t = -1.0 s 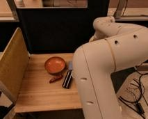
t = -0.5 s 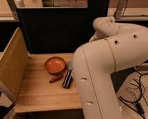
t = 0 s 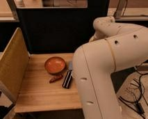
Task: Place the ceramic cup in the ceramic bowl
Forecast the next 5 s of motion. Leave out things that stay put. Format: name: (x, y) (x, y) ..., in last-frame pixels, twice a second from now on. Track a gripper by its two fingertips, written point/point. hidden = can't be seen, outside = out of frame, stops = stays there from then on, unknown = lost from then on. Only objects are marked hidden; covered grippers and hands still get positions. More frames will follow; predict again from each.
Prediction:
robot's right gripper: (90, 45)/(105, 48) (90, 45)/(105, 48) (89, 47)/(104, 49) (87, 52)/(102, 52) (87, 61)/(102, 60) (87, 63)/(102, 62) (82, 66)/(96, 63) (80, 69)/(95, 66) (79, 74)/(93, 72) (79, 76)/(86, 75) (82, 74)/(83, 74)

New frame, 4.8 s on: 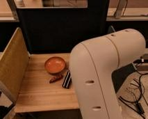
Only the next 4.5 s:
white ceramic cup: hidden (79, 71) (82, 63) (74, 61) (65, 59) (57, 57) hidden hidden (52, 60) (53, 60)
robot's right gripper: (81, 75)/(83, 75) (84, 71)/(85, 71) (87, 64)/(88, 64) (84, 56)/(85, 56) (73, 53)/(74, 53) (63, 55)/(64, 55) (58, 58)/(58, 57) (54, 59)/(54, 59) (54, 59)/(55, 59) (56, 59)/(58, 58)

